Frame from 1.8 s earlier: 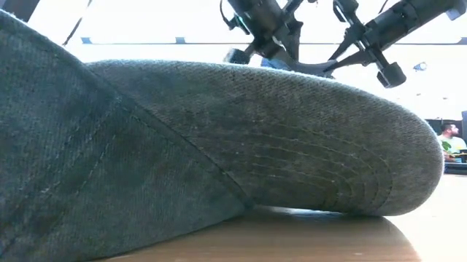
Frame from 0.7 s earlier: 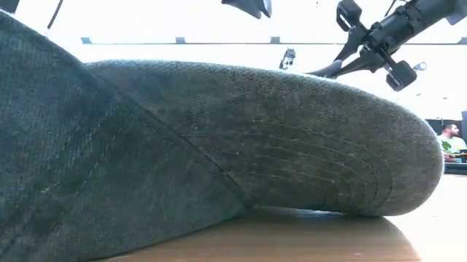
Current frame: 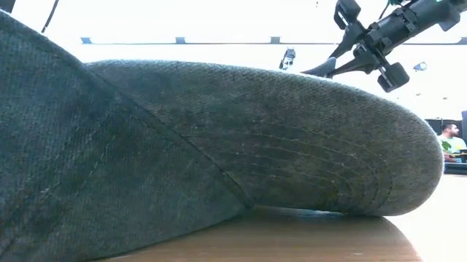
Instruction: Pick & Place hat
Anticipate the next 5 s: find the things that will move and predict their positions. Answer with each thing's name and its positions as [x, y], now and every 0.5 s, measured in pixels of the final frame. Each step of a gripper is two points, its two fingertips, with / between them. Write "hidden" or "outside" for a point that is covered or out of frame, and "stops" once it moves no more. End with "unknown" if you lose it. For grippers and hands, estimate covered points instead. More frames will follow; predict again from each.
robot's left gripper: outside outside outside outside [234, 6]/[242, 5] [224, 12]/[232, 10] [188, 8]/[195, 6] [166, 46]/[170, 48] [186, 57]/[190, 56] [232, 62]/[234, 62] [275, 29]/[274, 30]
robot's right gripper: [322, 69]/[327, 76] [330, 71]/[340, 84] [348, 62]/[357, 75] [328, 72]/[336, 83] [312, 91]/[319, 100] [321, 83]/[331, 95] [344, 69]/[353, 84] [385, 87]/[391, 99] [400, 115]/[407, 124] [401, 112]/[407, 121] [405, 104]/[407, 115]

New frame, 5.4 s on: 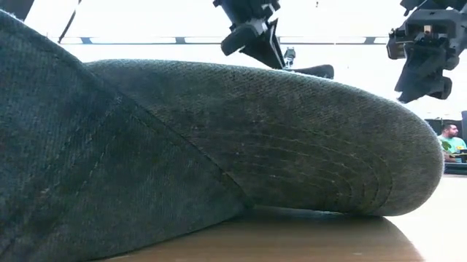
blue cap: [299, 84] [283, 75] [268, 65] [252, 55] [213, 55] hidden hidden hidden hidden hidden hidden
robot's left gripper: [282, 53]/[281, 57] [288, 66]/[288, 71] [292, 58]/[292, 58] [255, 25]/[255, 25] [209, 23]/[209, 23] [201, 72]/[201, 72] [197, 81]/[197, 82] [214, 66]/[213, 66] [206, 59]/[205, 59] [168, 30]/[166, 29] [73, 14]/[66, 11]
robot's right gripper: [397, 94]/[399, 104] [396, 93]/[399, 104] [398, 96]/[400, 106] [398, 97]/[400, 107] [398, 97]/[399, 107] [396, 96]/[398, 106] [396, 97]/[398, 106] [396, 97]/[398, 106] [397, 96]/[399, 106] [381, 72]/[381, 86] [394, 71]/[392, 91]

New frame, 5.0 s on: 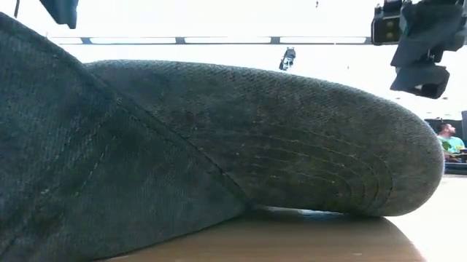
robot's left gripper: [73, 14]/[66, 11] outside outside outside outside outside outside outside outside outside outside
robot's right gripper: [394, 71]/[392, 91] [394, 102]/[400, 122] outside/[464, 114] outside outside outside outside outside outside outside outside

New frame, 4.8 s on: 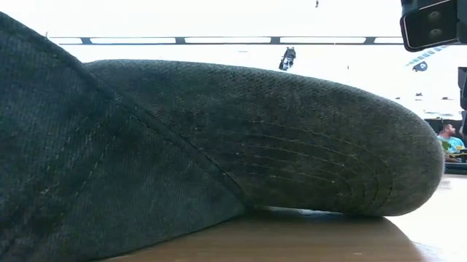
grey denim cap: [186, 146] [186, 146] [186, 146] [186, 146] [186, 146] [186, 146] [186, 146] [186, 146] [186, 146] [178, 153] [172, 156]
robot's left gripper: outside outside outside outside outside outside outside outside [15, 104]/[4, 119] [36, 117]/[33, 126] [60, 97]/[60, 97]
robot's right gripper: outside outside outside [460, 107]/[464, 136] [460, 107]/[463, 135] [443, 108]/[446, 134] [438, 109]/[441, 134] [442, 118]/[444, 140] [442, 120]/[445, 142] [429, 122]/[433, 142] [402, 118]/[408, 137]

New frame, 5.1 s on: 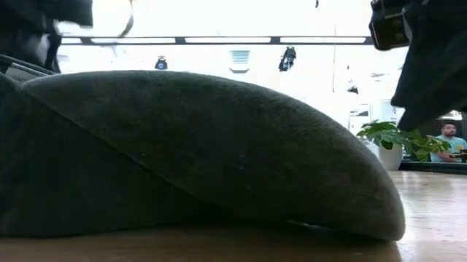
dark navy cap: [18, 36] [133, 33] [233, 1] hidden hidden hidden [288, 6] [290, 5] [262, 14] [274, 5] [255, 3]
robot's left gripper: [65, 85]/[65, 85] outside outside outside outside outside outside outside outside outside outside
robot's right gripper: [396, 109]/[401, 128] [374, 39]/[377, 65] outside outside outside outside outside outside outside [334, 5]/[334, 5] outside

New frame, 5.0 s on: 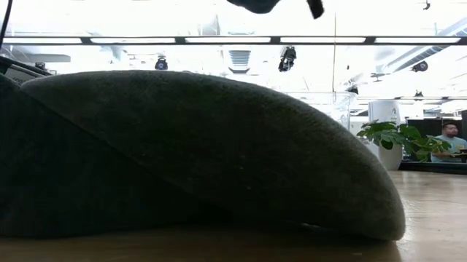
dark navy cap: [255, 3] [247, 13] [248, 22] [255, 28] [255, 34] [251, 41] [254, 53] [251, 56] stops
robot's left gripper: outside outside outside outside outside outside [214, 35]/[214, 35] [209, 46]/[209, 46] [206, 49]/[206, 49] [208, 34]/[208, 34] [209, 34]/[209, 34]
robot's right gripper: outside outside [252, 7]/[252, 7] [241, 12]/[241, 12] [238, 29]/[238, 29] [252, 13]/[252, 13] [236, 49]/[236, 49] [235, 66]/[235, 66] [232, 30]/[232, 30] [240, 77]/[240, 77] [247, 79]/[247, 79]

